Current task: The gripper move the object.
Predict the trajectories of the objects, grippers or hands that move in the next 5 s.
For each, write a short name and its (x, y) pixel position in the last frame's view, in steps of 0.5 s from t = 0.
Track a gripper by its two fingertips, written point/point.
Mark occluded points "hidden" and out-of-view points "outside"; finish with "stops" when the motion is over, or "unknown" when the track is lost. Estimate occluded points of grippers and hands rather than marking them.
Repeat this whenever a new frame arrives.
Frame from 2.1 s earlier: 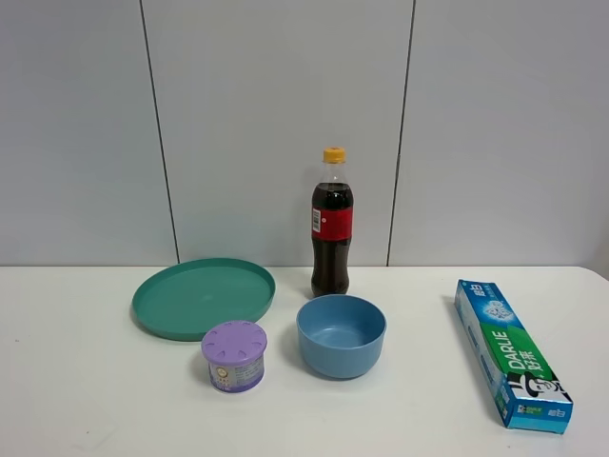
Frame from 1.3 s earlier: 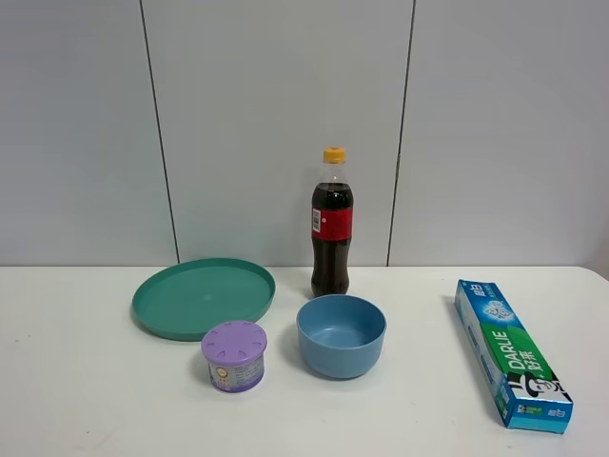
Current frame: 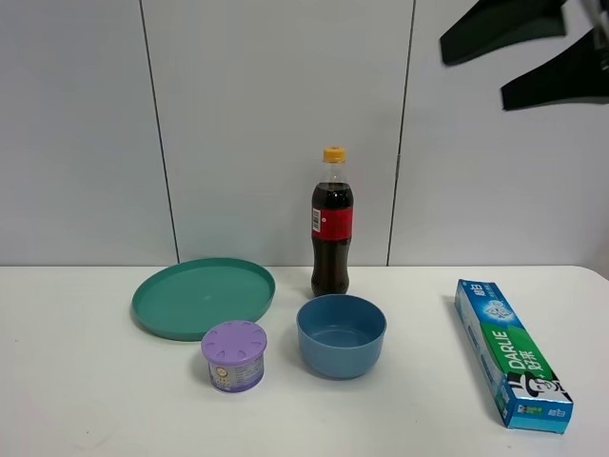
cola bottle with yellow cap: (332, 227) (332, 227) (332, 227) (332, 227) (332, 227) (332, 227) (332, 227) (332, 227) (332, 225) (331, 223) (268, 182)
black robot gripper: (442, 51)/(503, 98) (345, 154)/(420, 148) (353, 218)/(415, 206) (349, 234)/(405, 221) (328, 233)/(382, 224) (314, 233)/(368, 225) (301, 230)/(358, 226) (300, 227)/(357, 225) (301, 223)/(355, 221) (305, 218)/(351, 216) (238, 167)/(288, 166)

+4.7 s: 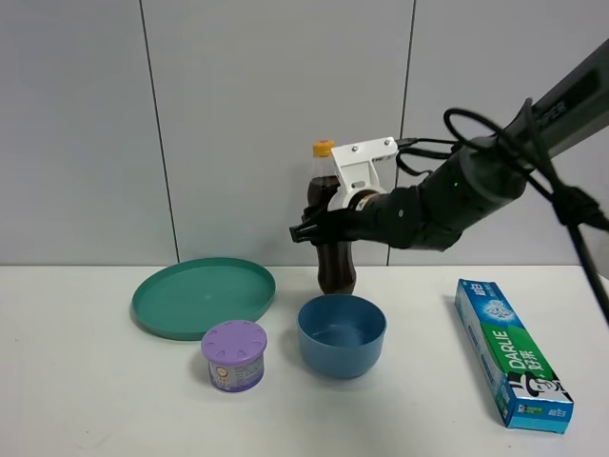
cola bottle with yellow cap: (330, 222) (219, 151) (104, 122) (78, 220) (71, 292) (68, 287) (68, 287) (77, 296) stops
black robot gripper: (306, 216)/(349, 214) (184, 129)/(240, 128) (54, 93)/(124, 88) (23, 203)/(95, 191) (17, 283)/(87, 268) (14, 280)/(85, 266) (15, 279)/(86, 266) (22, 285)/(93, 272) (22, 285)/(93, 272) (19, 283)/(94, 270) (7, 276)/(100, 260)

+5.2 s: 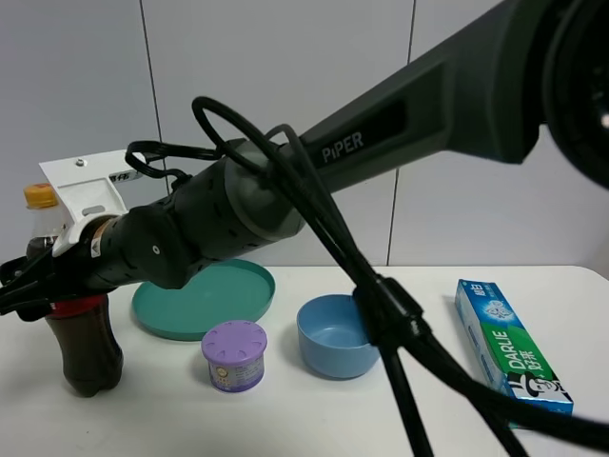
black robot gripper: (2, 273)/(103, 255) (0, 198)/(98, 184) (21, 49)/(133, 31) outside outside outside outside outside outside outside outside

